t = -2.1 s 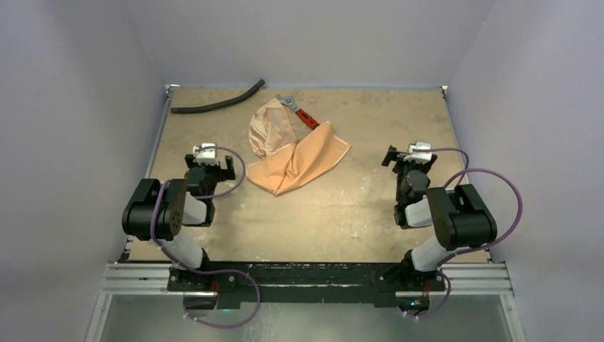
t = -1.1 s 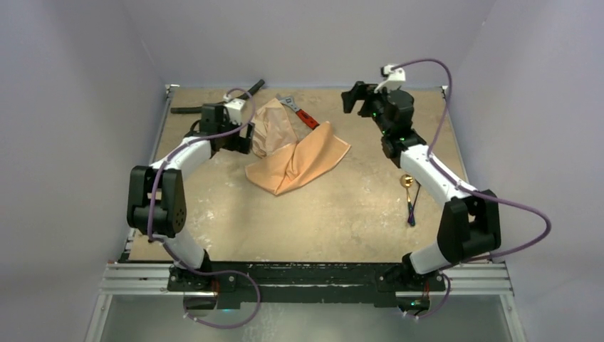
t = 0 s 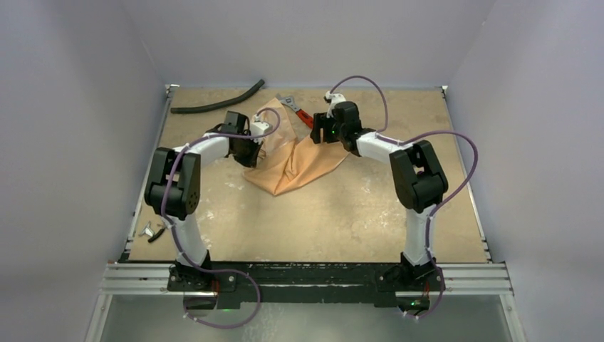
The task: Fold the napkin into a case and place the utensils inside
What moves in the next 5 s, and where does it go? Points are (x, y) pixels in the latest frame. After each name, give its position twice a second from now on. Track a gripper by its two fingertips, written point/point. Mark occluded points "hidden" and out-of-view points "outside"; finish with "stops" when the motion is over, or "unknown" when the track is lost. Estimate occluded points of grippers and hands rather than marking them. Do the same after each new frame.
peach cloth napkin: (293, 151) (293, 154) (293, 157) (288, 156) (285, 155) (282, 156) (281, 157) (280, 157) (270, 154) (256, 160) (251, 168)
robot's left gripper: (255, 165)/(256, 165) (254, 158)/(254, 158) (252, 140)/(252, 140) (235, 110)/(235, 111) (227, 126)/(227, 127) (223, 127)/(224, 128) (222, 132)/(223, 132) (220, 135)/(221, 135) (211, 118)/(212, 119) (192, 87)/(193, 87) (210, 143)/(220, 150)
robot's right gripper: (312, 135)/(326, 132) (332, 163)/(332, 163) (301, 137)/(321, 132) (272, 143)/(281, 125) (271, 127)/(280, 109) (286, 125)/(293, 108) (280, 121)/(287, 105) (278, 127)/(278, 127) (286, 88)/(286, 88) (303, 79)/(314, 67) (284, 141)/(297, 125)

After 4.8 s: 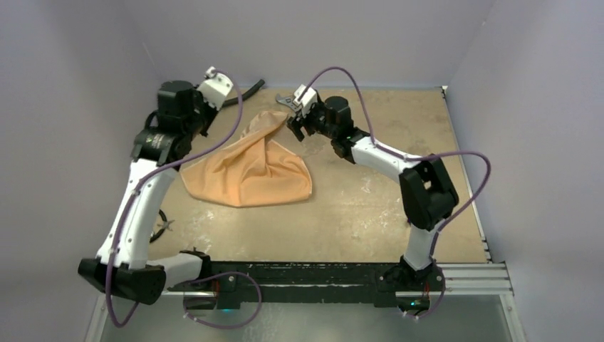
peach cloth napkin: (251, 168) (251, 168) (251, 168) (254, 171) (279, 152) (284, 140) (311, 136) (293, 159) (295, 158) (296, 158) (300, 152)
robot's left gripper: (202, 109)/(209, 114) (212, 147)/(223, 155) (248, 132)/(258, 139) (252, 150)/(253, 150) (245, 114)/(245, 114) (245, 100)/(246, 100) (239, 99)/(240, 99) (252, 108)/(255, 109) (225, 117)/(245, 135) (228, 178)/(237, 197) (232, 180)/(235, 185)
robot's right gripper: (287, 124)/(301, 107) (288, 162)/(303, 150) (295, 162)/(302, 158) (298, 162)/(298, 162) (347, 117)/(347, 117) (357, 125)/(357, 125) (363, 104)/(363, 104) (349, 114)/(349, 114) (342, 131)/(367, 132) (343, 176)/(362, 178) (349, 183)/(351, 184)

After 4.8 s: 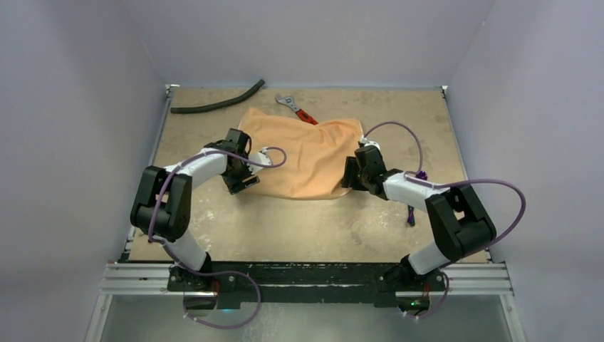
peach cloth napkin: (296, 158) (304, 142) (312, 127) (312, 112) (308, 96) (306, 65) (307, 125) (308, 162) (308, 167) stops
robot's left gripper: (229, 175)/(236, 191) (234, 182)/(234, 182) (243, 108)/(244, 109) (228, 52)/(229, 53) (235, 24)/(236, 25) (239, 1)/(241, 1) (245, 138)/(246, 139) (241, 187)/(242, 188) (240, 201)/(241, 201) (233, 210)/(233, 211) (233, 186)/(233, 187)
robot's right gripper: (343, 182)/(357, 183) (351, 180)/(351, 180) (353, 96)/(353, 96) (361, 44)/(361, 44) (369, 7)/(369, 7) (384, 10)/(384, 10) (366, 153)/(366, 153) (360, 187)/(360, 187) (363, 188)/(363, 188) (369, 200)/(369, 200) (366, 185)/(366, 185)

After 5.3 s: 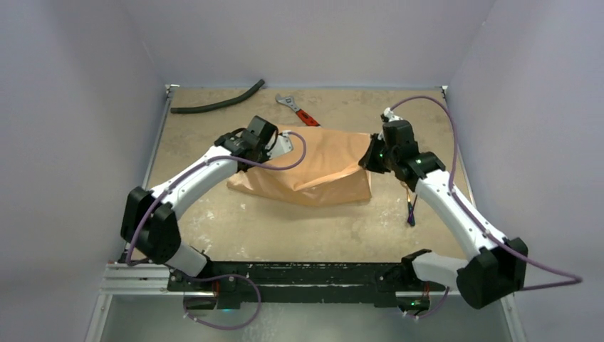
peach cloth napkin: (305, 167) (305, 160) (305, 158) (305, 157) (304, 157) (303, 158) (298, 168) (296, 177) stops
robot's left gripper: (242, 156)/(242, 157) (244, 140)/(245, 141) (245, 126)/(248, 133) (235, 120)/(240, 128) (234, 151)/(239, 158) (233, 169)/(235, 173) (228, 184)/(230, 188) (231, 163)/(235, 169) (230, 156)/(234, 162) (229, 148)/(233, 155) (230, 146)/(234, 153)
robot's right gripper: (361, 162)/(361, 162) (365, 136)/(365, 136) (359, 131)/(361, 132) (363, 120)/(373, 123) (347, 166)/(353, 167) (347, 174)/(350, 175) (348, 191)/(350, 192) (347, 164)/(356, 166) (355, 153)/(368, 157) (351, 158)/(364, 162) (357, 156)/(361, 158)

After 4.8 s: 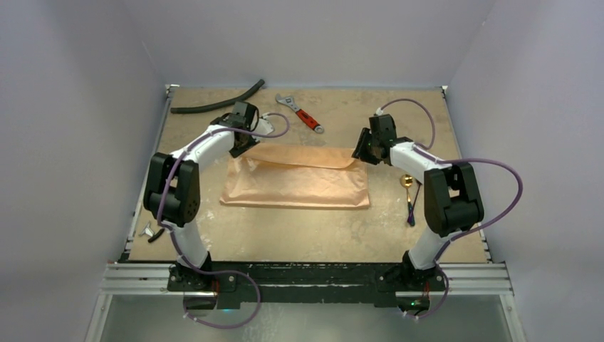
robot's left gripper: (229, 145)/(233, 152) (233, 153)/(234, 154) (233, 150)/(233, 150) (234, 146)/(235, 147) (234, 143)/(236, 145) (238, 139)/(243, 144) (237, 150)/(241, 156) (234, 152)/(242, 162) (233, 157)/(241, 168) (243, 165)/(250, 175) (241, 172)/(247, 181)
robot's right gripper: (354, 156)/(362, 158) (361, 156)/(361, 157) (364, 154)/(364, 154) (363, 153)/(364, 153) (363, 146)/(371, 150) (362, 135)/(371, 138) (358, 151)/(361, 152) (363, 144)/(375, 148) (366, 186)/(374, 190) (356, 200)/(356, 200) (364, 196)/(368, 198)

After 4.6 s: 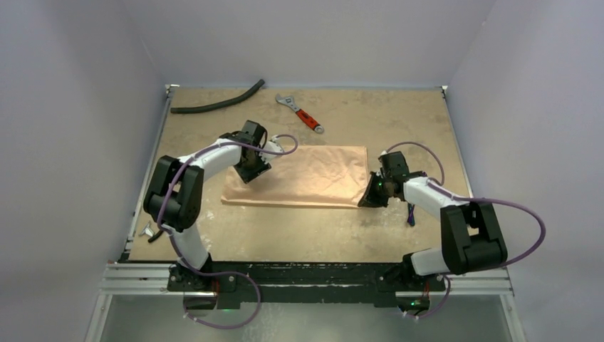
peach cloth napkin: (296, 177) (296, 177) (296, 177) (299, 177) (303, 177) (302, 177) (291, 179) (280, 181) (276, 181) (274, 181) (270, 181)
robot's left gripper: (242, 171)/(248, 181) (241, 171)/(247, 181) (240, 170)/(247, 180) (233, 159)/(240, 168) (222, 163)/(229, 171) (228, 168)/(235, 175) stops
robot's right gripper: (360, 203)/(360, 203) (364, 197)/(368, 199) (360, 198)/(375, 206) (361, 201)/(366, 205) (376, 189)/(376, 189) (374, 189)/(374, 189) (334, 175)/(334, 175) (283, 180)/(283, 180) (266, 186)/(266, 186) (266, 197)/(266, 197) (248, 189)/(248, 189)

